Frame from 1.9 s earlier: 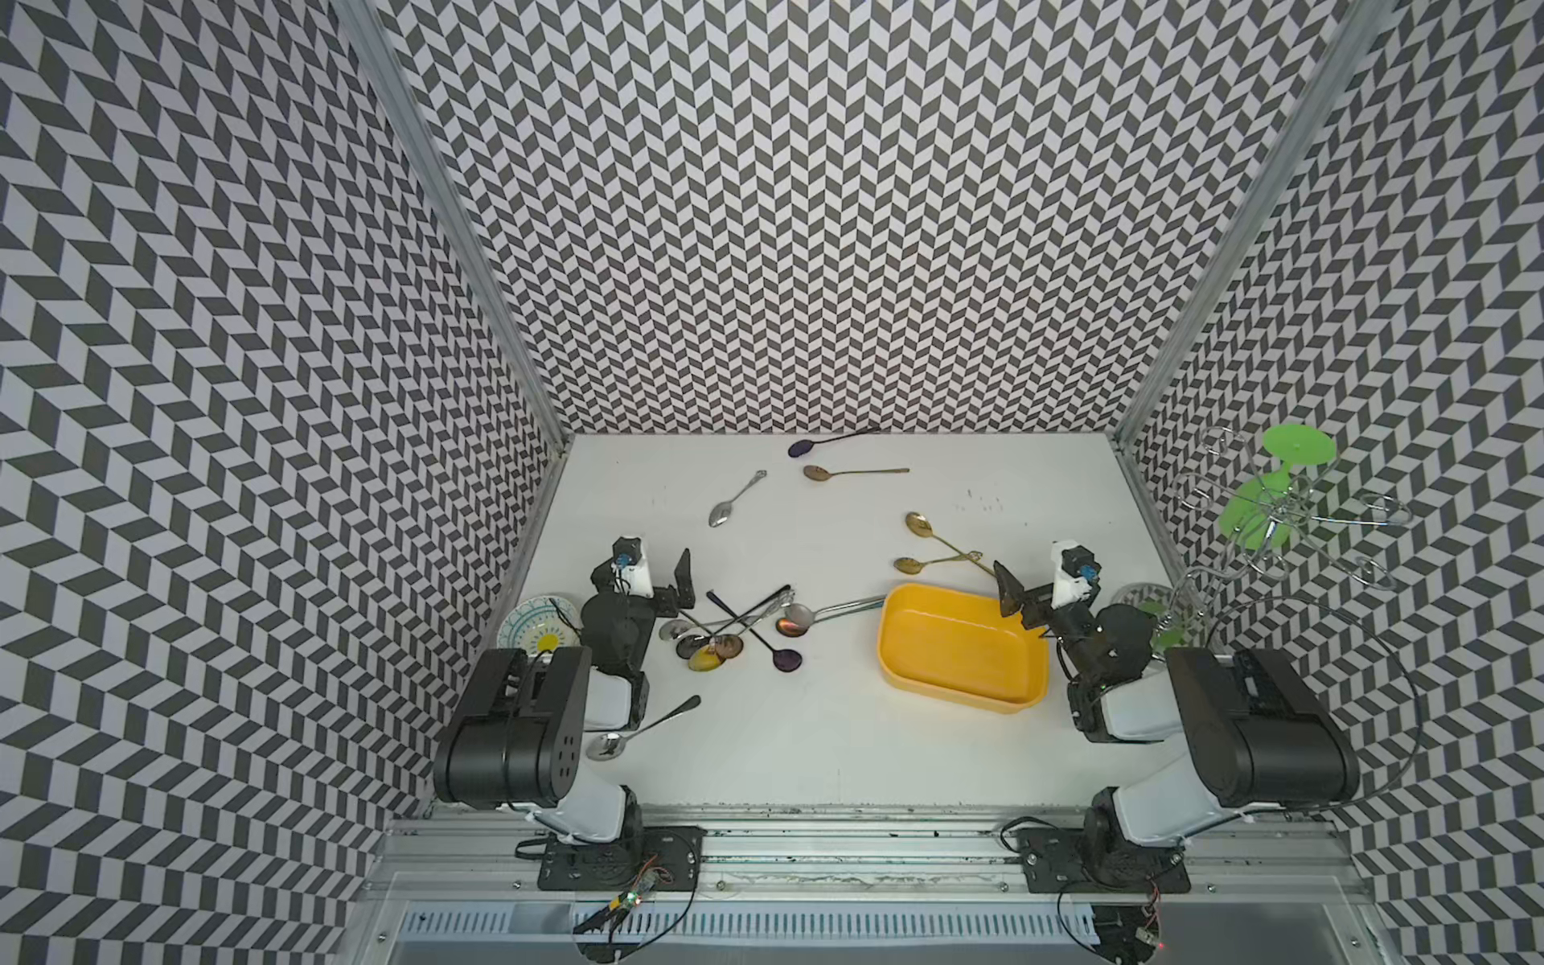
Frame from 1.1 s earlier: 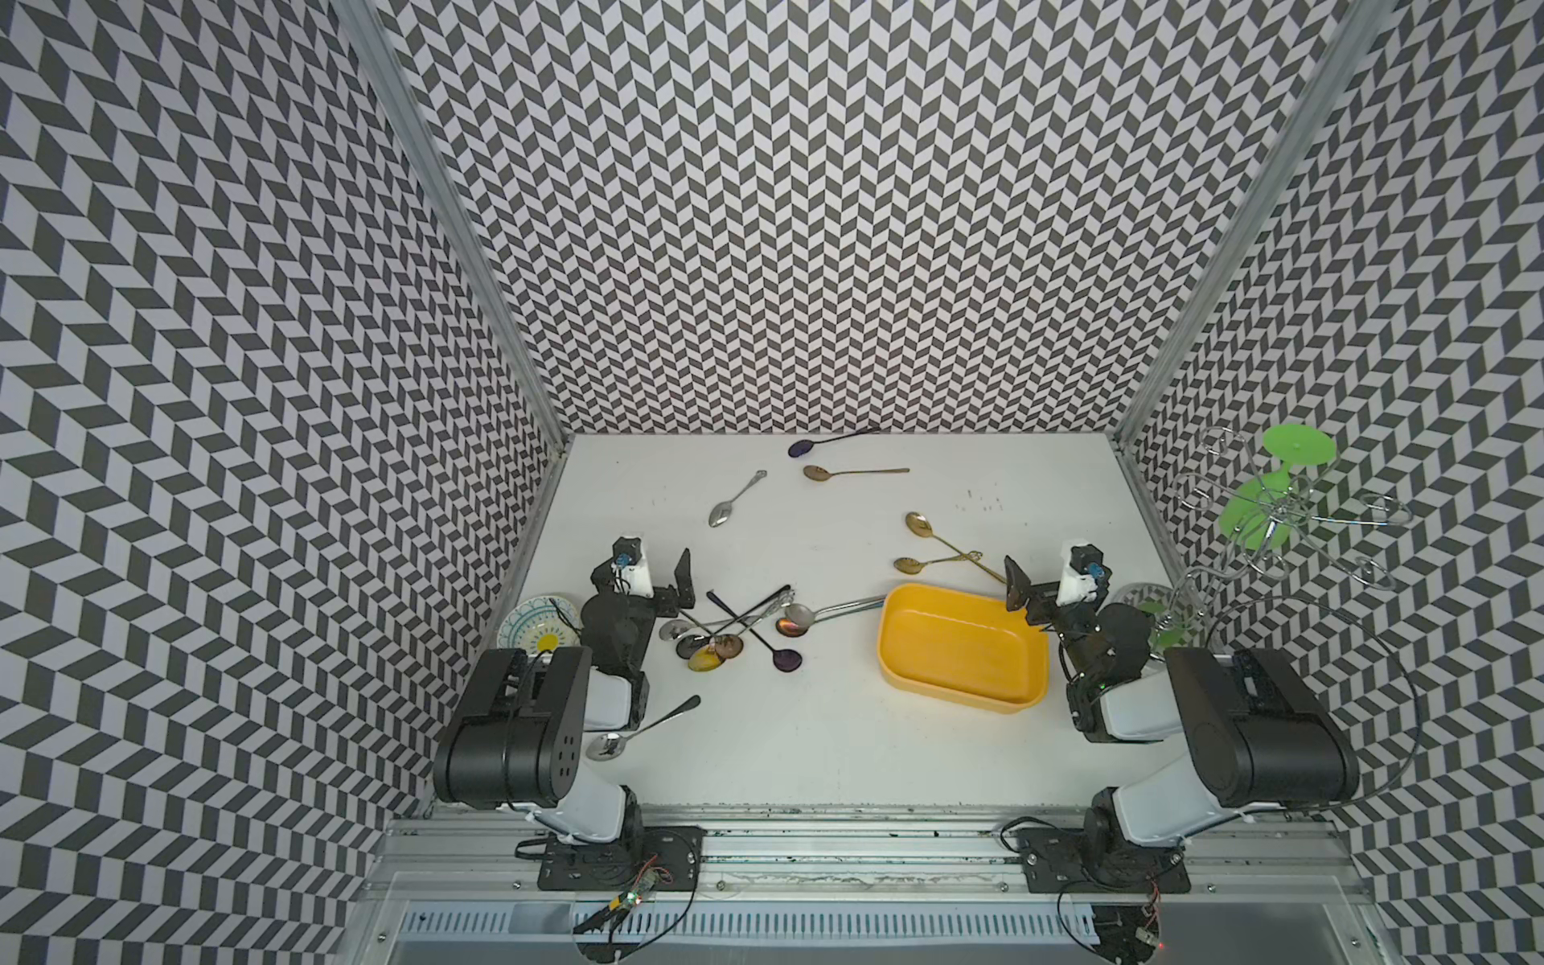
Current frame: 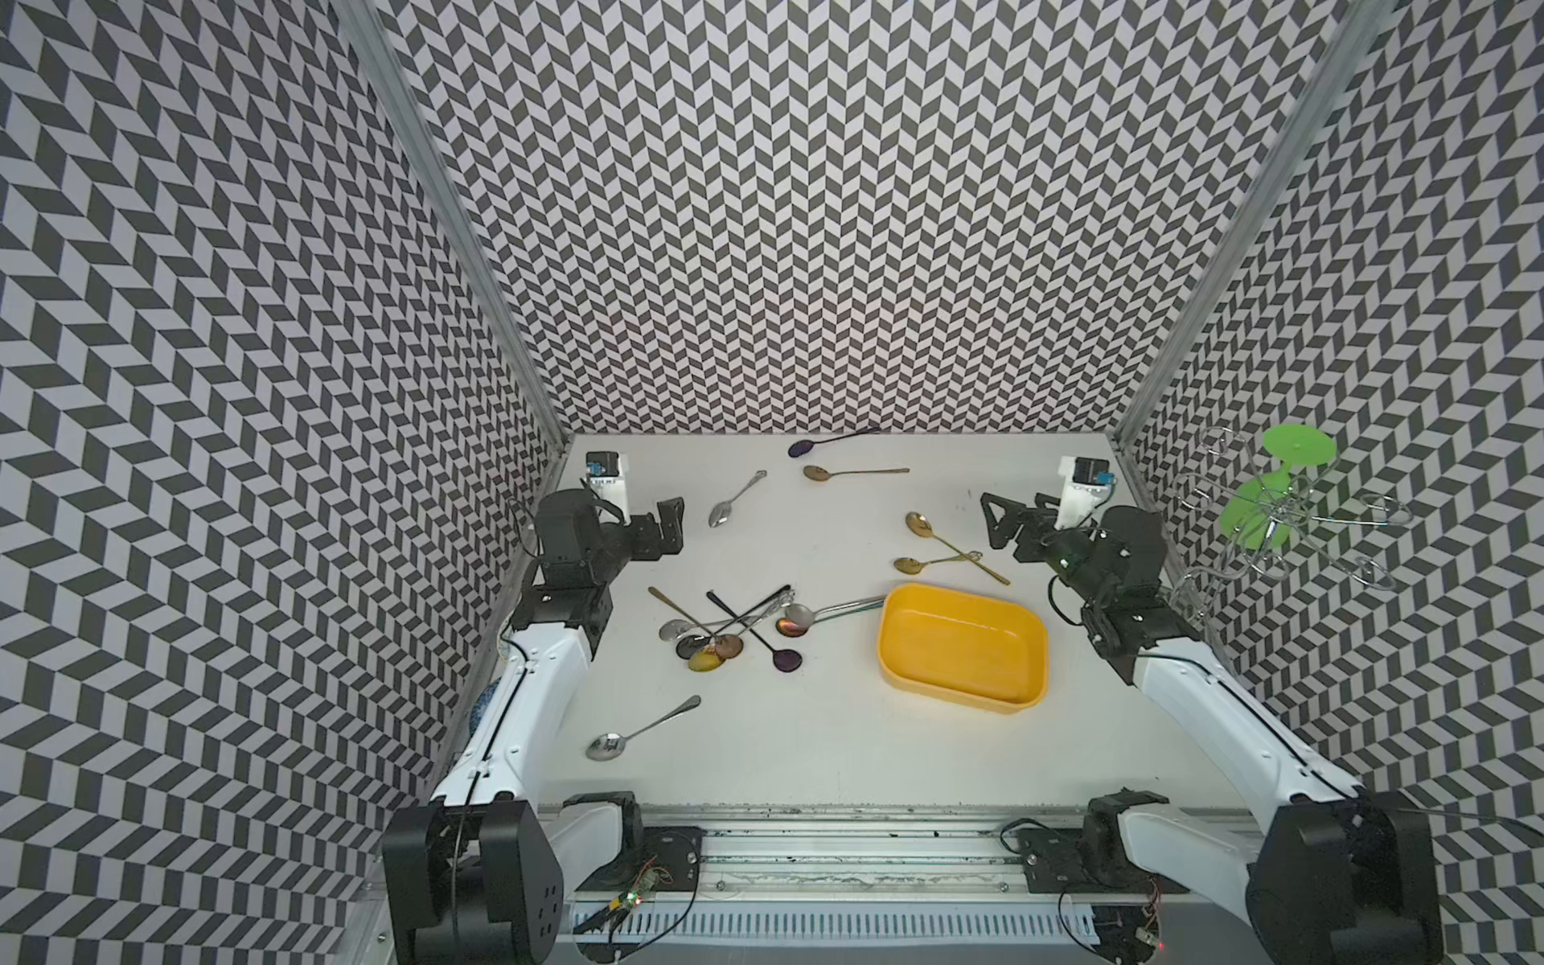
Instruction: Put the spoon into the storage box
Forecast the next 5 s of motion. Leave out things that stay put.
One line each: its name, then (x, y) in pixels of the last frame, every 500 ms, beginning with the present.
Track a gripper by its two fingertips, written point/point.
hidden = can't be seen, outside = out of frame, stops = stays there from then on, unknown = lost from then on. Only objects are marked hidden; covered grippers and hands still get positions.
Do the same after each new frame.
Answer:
yellow storage box: (963, 647) (963, 647) (963, 647) (958, 654) (944, 668) (925, 668) (916, 672) (885, 606) (842, 521) (830, 516) (847, 548)
robot's right gripper: (983, 497)/(1033, 498) (930, 549)/(983, 537) (942, 606)/(992, 585) (944, 619)/(984, 598) (946, 638)/(970, 621) (946, 639)/(953, 633) (941, 634)/(943, 631) (920, 570)/(923, 567) (876, 492)/(879, 491) (862, 494)/(865, 494) (881, 541)/(884, 540)

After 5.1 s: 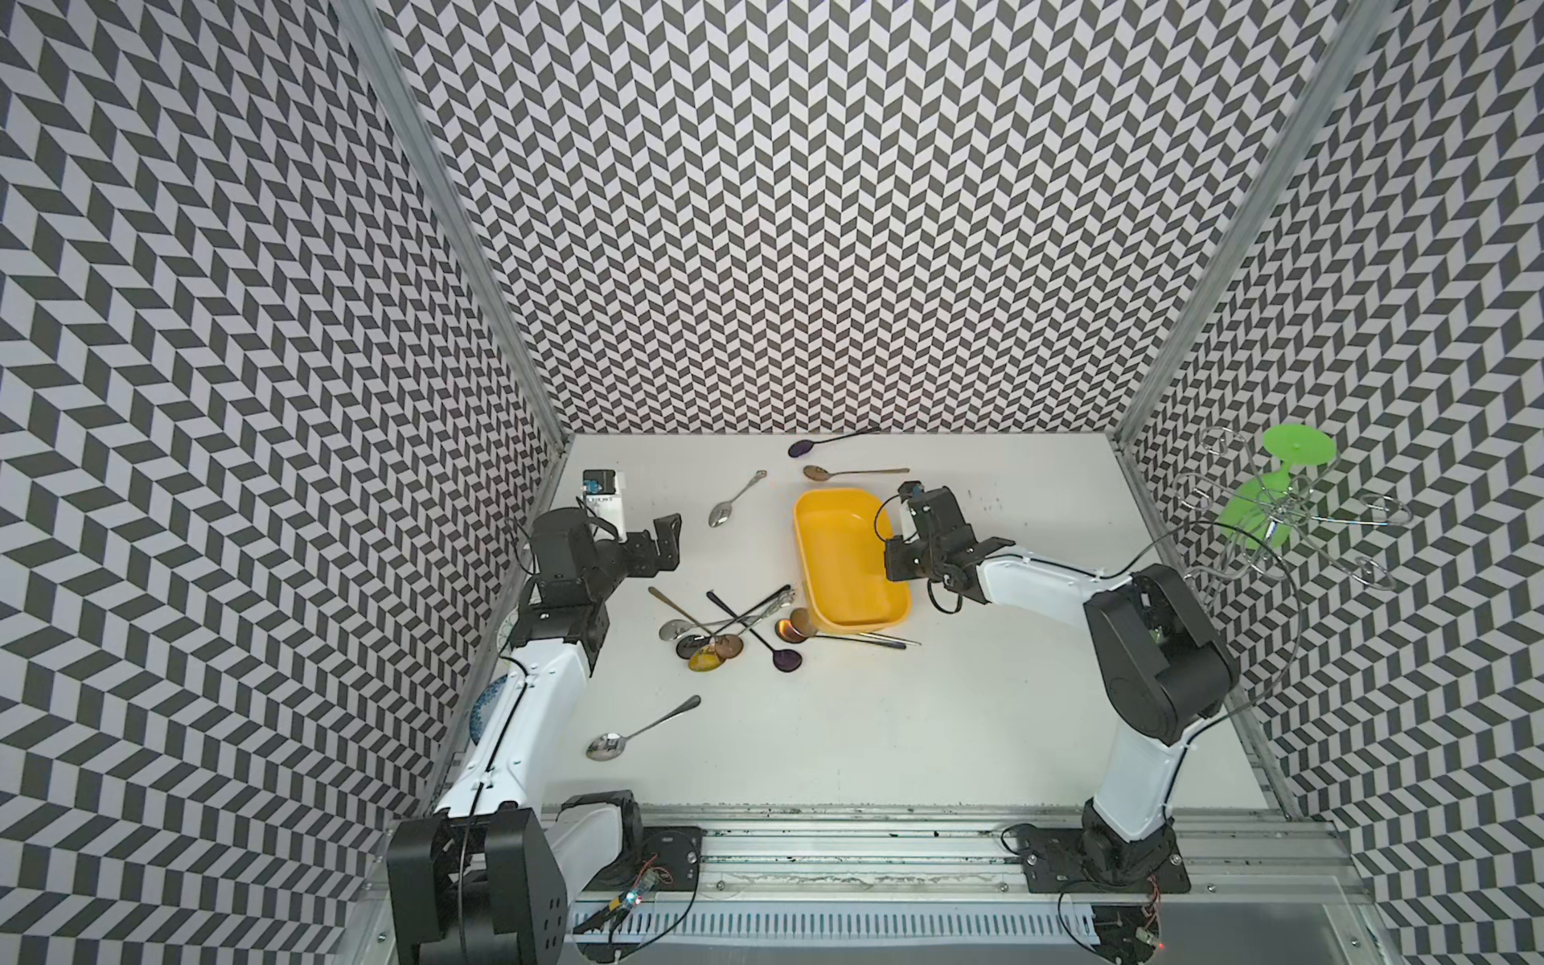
yellow storage box: (852, 555) (868, 589) (842, 492) (837, 538) (843, 584) (845, 602) stops
long silver spoon: (842, 630) (839, 647) (839, 647) (839, 647) (838, 675) (839, 693) stops
iridescent long spoon: (830, 637) (825, 651) (825, 651) (825, 651) (821, 679) (823, 700) stops
robot's left gripper: (620, 518)/(679, 518) (619, 519)/(678, 518) (619, 519)/(678, 518) (620, 519)/(679, 518) (620, 519)/(679, 518) (619, 518)/(677, 517) (675, 432)/(733, 445) (757, 373)/(807, 393) (786, 427)/(827, 441) (782, 442)/(817, 445) (801, 446)/(833, 448)
robot's right gripper: (887, 552)/(890, 551) (906, 575)/(910, 574) (883, 487)/(887, 487) (879, 533)/(882, 533) (877, 576)/(881, 576) (888, 591)/(892, 590) (891, 581)/(902, 580) (910, 551)/(940, 548) (960, 546)/(1018, 546) (945, 570)/(999, 569) (945, 575)/(999, 574)

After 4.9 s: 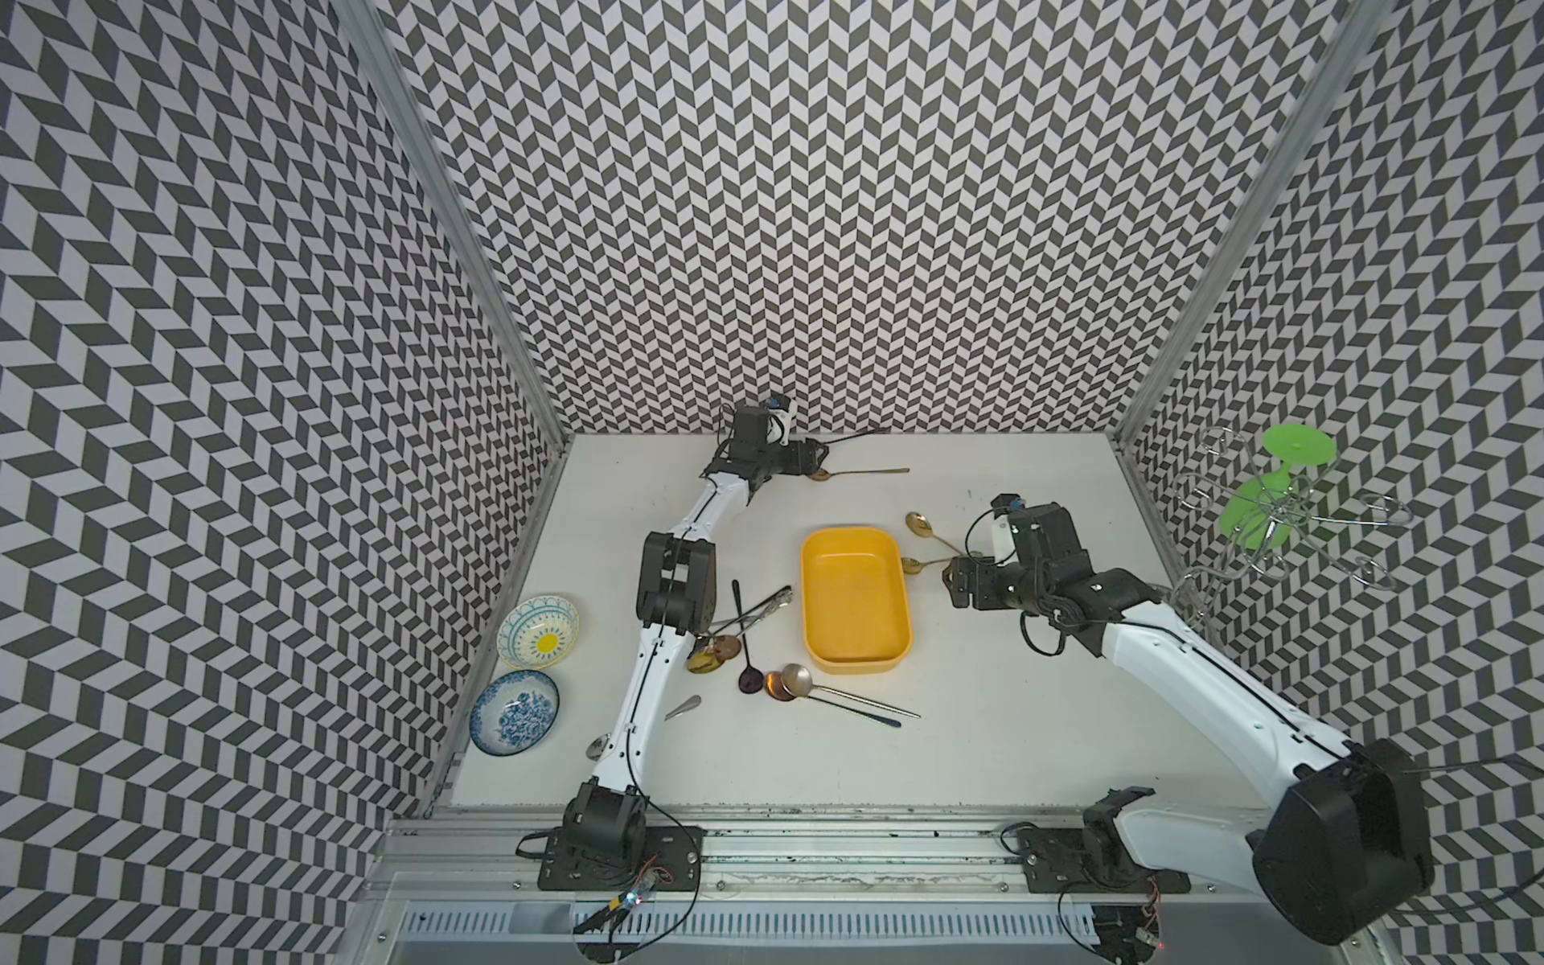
dark purple oval spoon: (835, 441) (869, 447) (887, 452) (890, 454) (890, 454) (890, 454) (890, 454) (889, 454) (886, 455) (896, 462) (886, 516)
copper spoon: (847, 473) (864, 476) (884, 488) stops
robot's left gripper: (796, 444)/(828, 446) (828, 455)/(858, 459) (869, 479)/(896, 483) (871, 447)/(904, 452) (736, 428)/(779, 425) (666, 445)/(712, 435) (656, 445)/(702, 434) (655, 446)/(700, 435) (651, 447)/(697, 437) (639, 449)/(692, 449) (639, 496)/(693, 499)
robot's right gripper: (945, 575)/(999, 573) (946, 570)/(1000, 568) (943, 505)/(993, 515) (909, 419)/(947, 435) (880, 448)/(905, 466) (871, 443)/(886, 462) (868, 448)/(880, 463) (868, 458)/(876, 467) (868, 461)/(869, 463) (879, 476)/(881, 477) (878, 530)/(879, 531)

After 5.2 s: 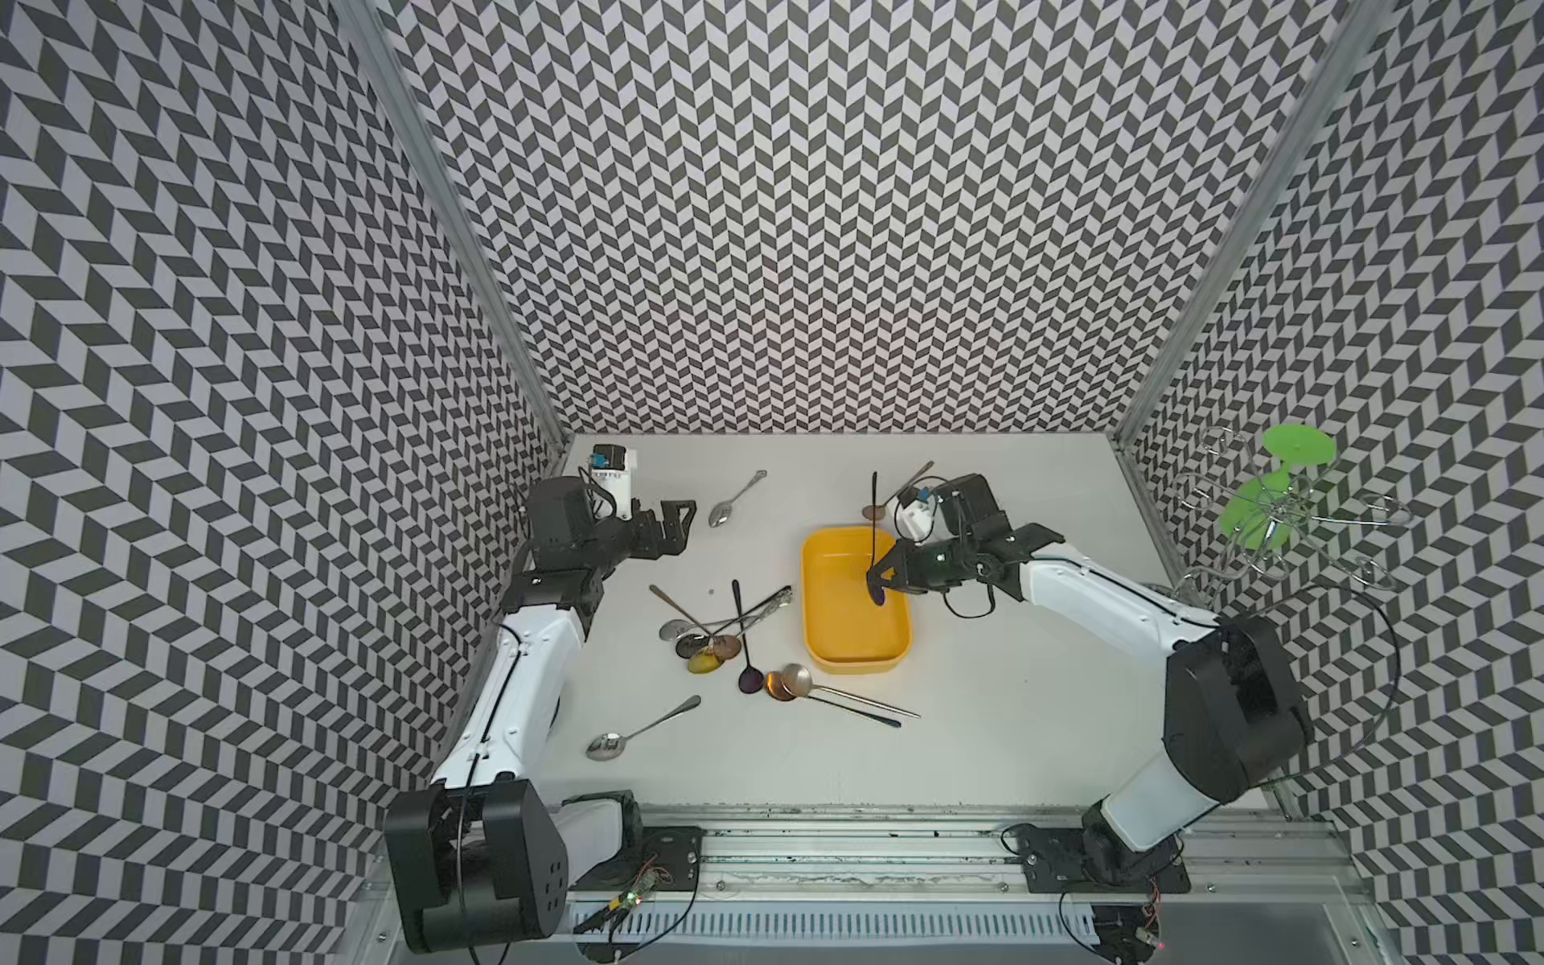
dark purple oval spoon: (876, 550) (845, 592) (827, 607) stops
robot's left gripper: (638, 503)/(692, 505) (633, 504)/(688, 507) (633, 504)/(688, 507) (635, 488)/(690, 493) (679, 466)/(730, 482) (712, 455)/(759, 475) (732, 459)/(769, 477) (736, 477)/(766, 493) (736, 490)/(752, 498) (747, 496)/(748, 496) (759, 485)/(760, 485)
robot's right gripper: (867, 577)/(868, 577) (841, 630)/(842, 630) (818, 636)/(823, 637) (817, 613)/(835, 615) (872, 559)/(900, 558) (968, 536)/(1019, 531) (991, 570)/(1056, 557) (1014, 571)/(1084, 561) stops

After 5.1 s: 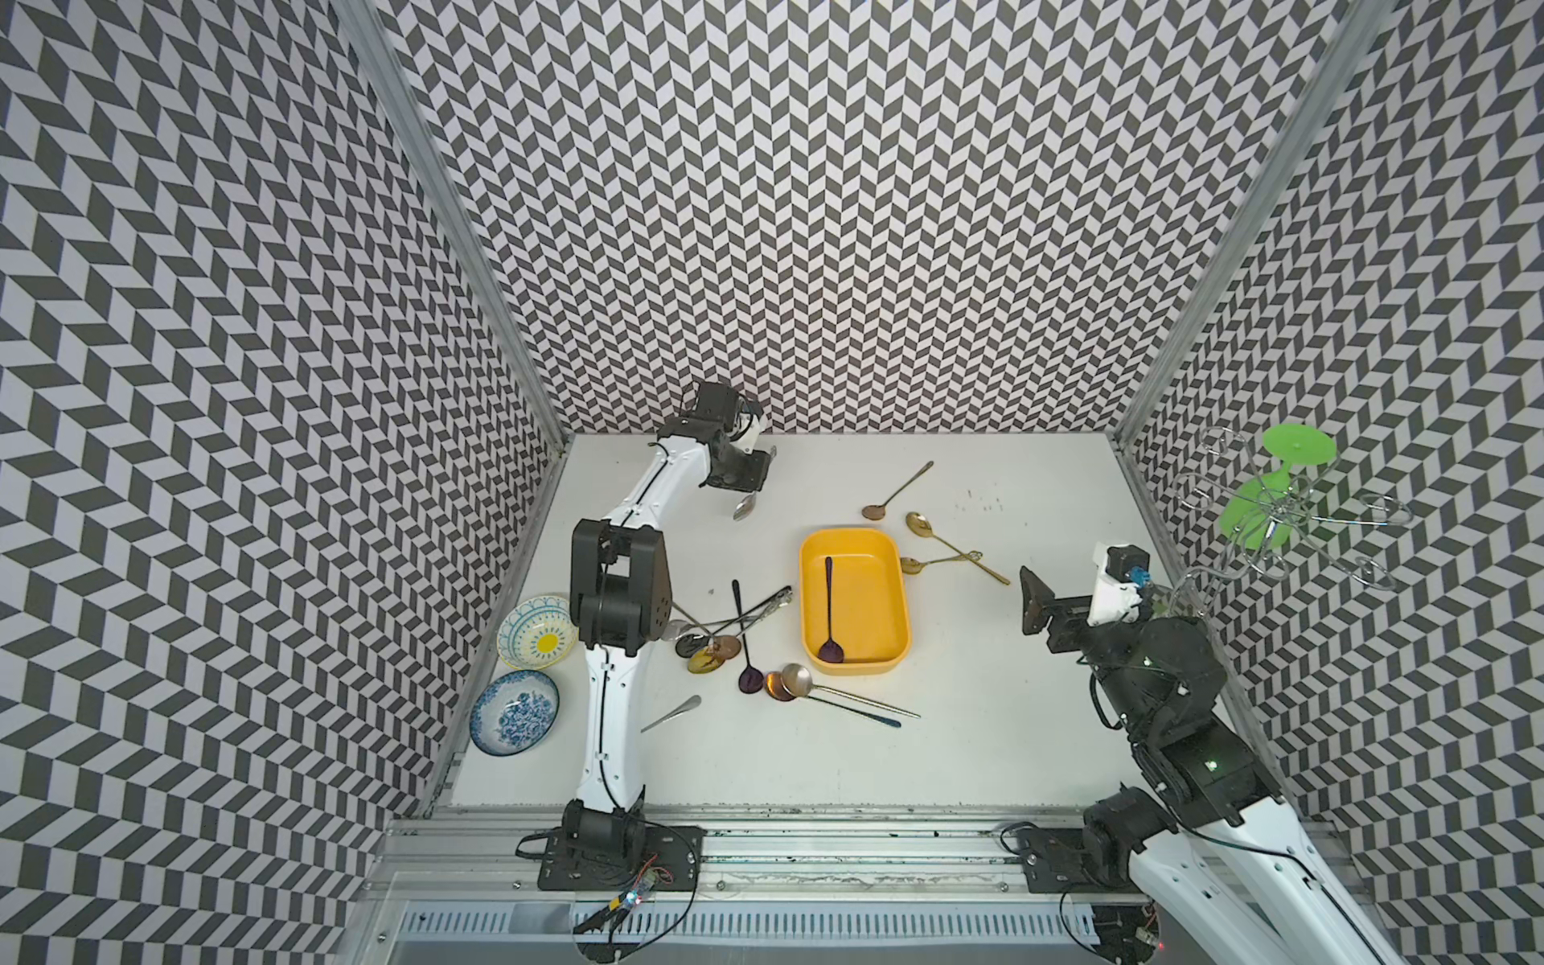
short silver spoon: (755, 487) (795, 510) (822, 552) (830, 580) (847, 598) (864, 615) stops
robot's left gripper: (762, 479)/(764, 480) (806, 490)/(807, 490) (838, 556)/(839, 556) (836, 568)/(837, 567) (831, 569)/(841, 560) (820, 556)/(838, 545) (789, 529)/(821, 526) (720, 523)/(762, 522) (673, 507)/(719, 507) (658, 499)/(708, 502) (657, 499)/(707, 502)
robot's right gripper: (1022, 569)/(1093, 561) (1023, 568)/(1094, 561) (1023, 566)/(1095, 559) (1022, 567)/(1094, 559) (1021, 568)/(1093, 560) (1021, 568)/(1092, 561) (1010, 559)/(1079, 557) (973, 517)/(1033, 528) (939, 478)/(993, 502) (895, 466)/(944, 491) (872, 470)/(918, 494)

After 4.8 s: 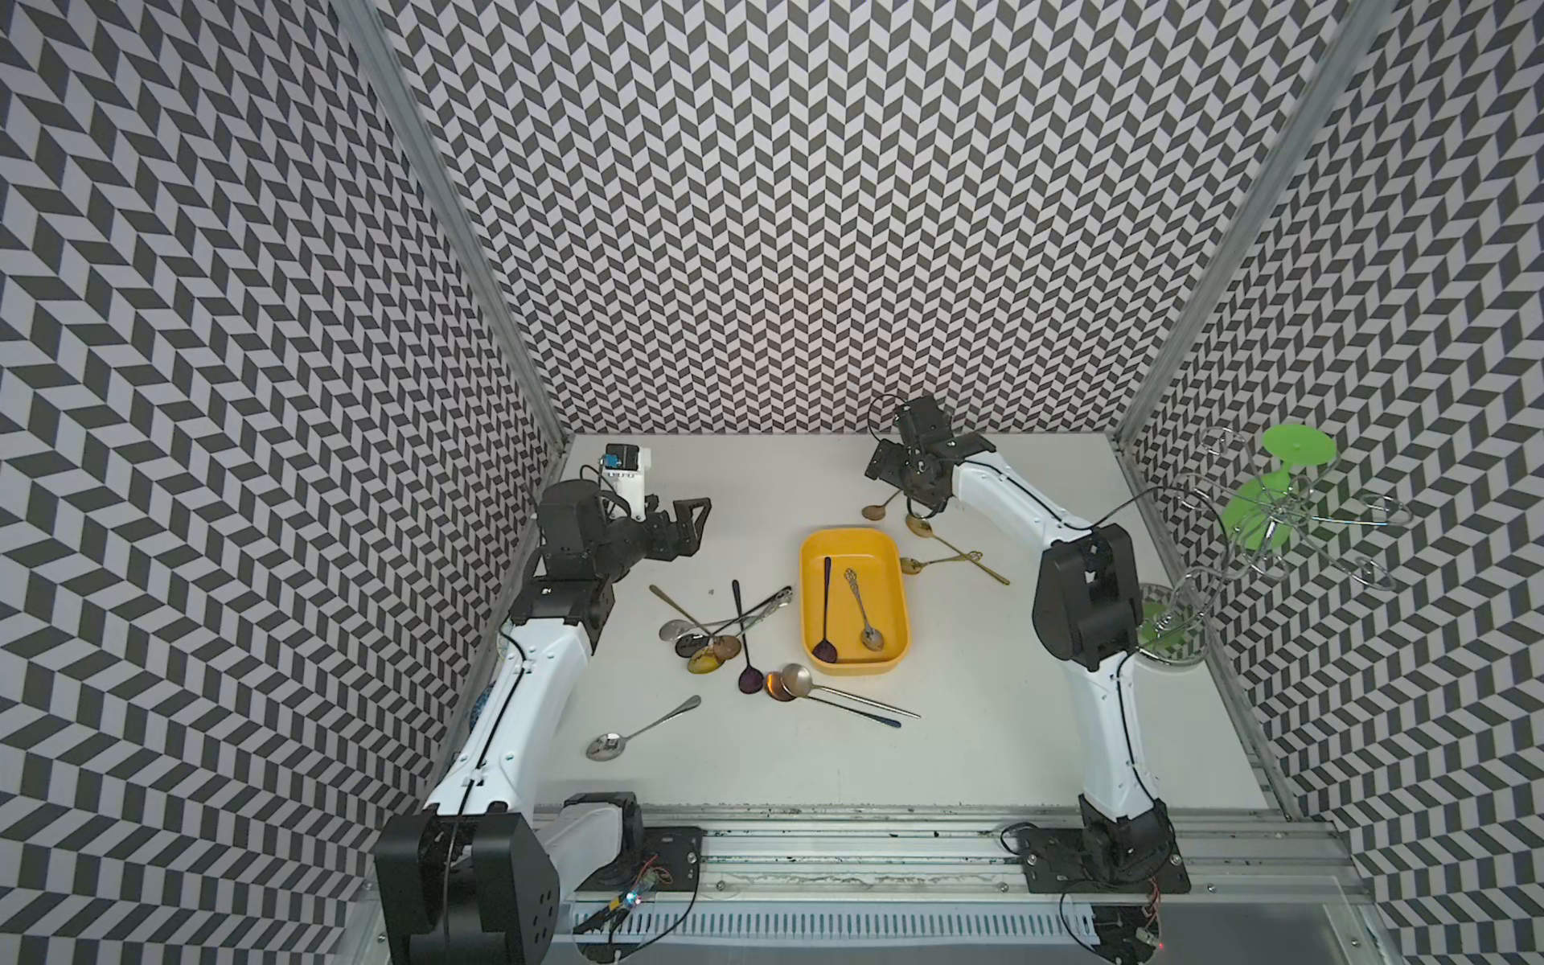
copper spoon: (893, 495) (893, 495) (893, 495) (893, 495) (900, 499) (914, 509) (919, 531) (914, 528) (914, 528) (912, 528) (931, 538)
long gold spoon: (950, 545) (950, 545) (946, 548) (946, 548) (960, 552) (977, 560) (982, 555) stops
robot's right gripper: (876, 466)/(923, 490) (868, 483)/(914, 504) (874, 485)/(908, 494) (890, 485)/(906, 487) (912, 493)/(914, 493) (925, 504)/(927, 504) (929, 495)/(931, 495) (903, 503)/(926, 504) (898, 522)/(920, 524) (911, 521)/(913, 521) (927, 527)/(929, 527)

